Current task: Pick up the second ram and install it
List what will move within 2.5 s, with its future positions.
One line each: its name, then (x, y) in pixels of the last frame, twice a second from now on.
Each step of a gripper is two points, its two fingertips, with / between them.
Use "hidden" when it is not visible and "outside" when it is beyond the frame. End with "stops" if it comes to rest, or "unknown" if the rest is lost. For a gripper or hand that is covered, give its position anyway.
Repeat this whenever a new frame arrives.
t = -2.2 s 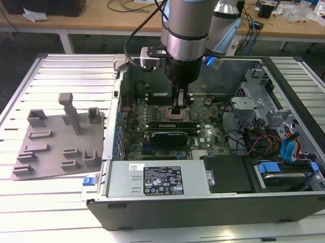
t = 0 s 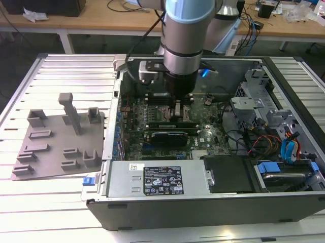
gripper: (173, 125)/(173, 125) (161, 126)/(161, 126) (156, 127)/(156, 127) (155, 128)/(155, 128) (158, 126)/(158, 126) (174, 126)/(174, 126)

